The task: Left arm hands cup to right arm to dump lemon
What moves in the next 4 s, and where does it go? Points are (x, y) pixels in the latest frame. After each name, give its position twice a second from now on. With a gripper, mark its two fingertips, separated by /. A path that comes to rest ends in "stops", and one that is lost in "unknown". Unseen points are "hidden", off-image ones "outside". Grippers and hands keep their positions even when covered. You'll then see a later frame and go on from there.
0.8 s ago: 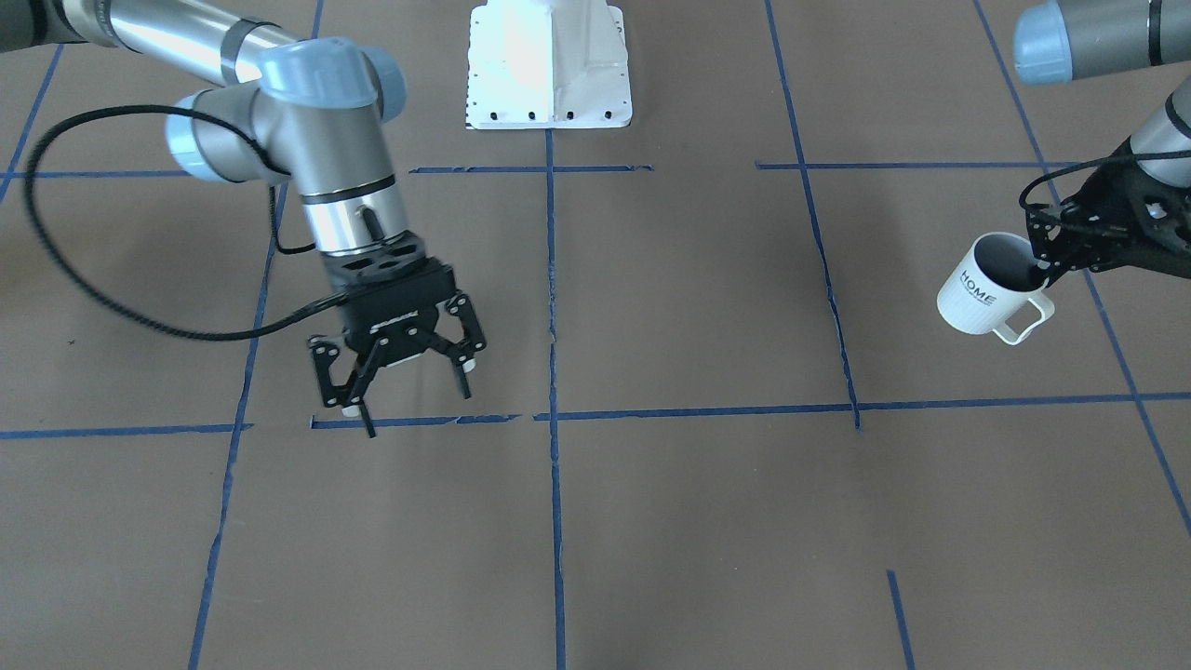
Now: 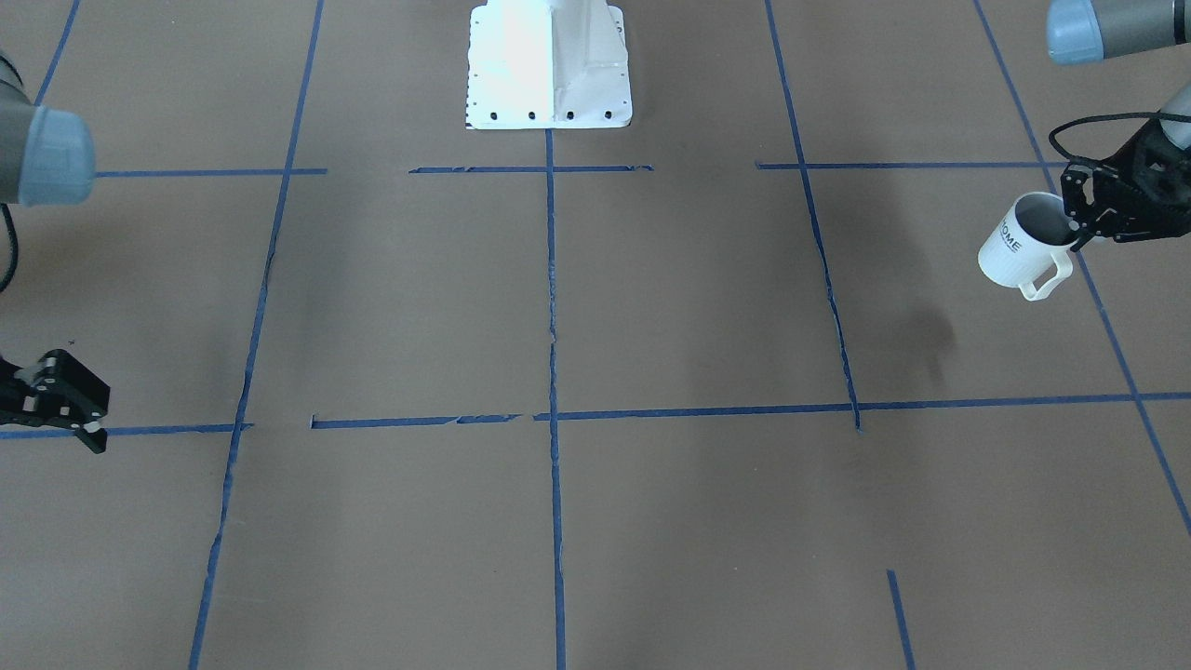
white mug: (1027, 244) (1006, 282) (971, 282) stops
robot's left gripper: (1072, 246)/(1069, 245) (1055, 286)/(1052, 284) (1005, 294)/(1002, 292) (1057, 294)/(1013, 268) outside/(1123, 258) outside outside outside outside
robot's right gripper: (99, 448)/outside outside outside outside outside outside outside stops

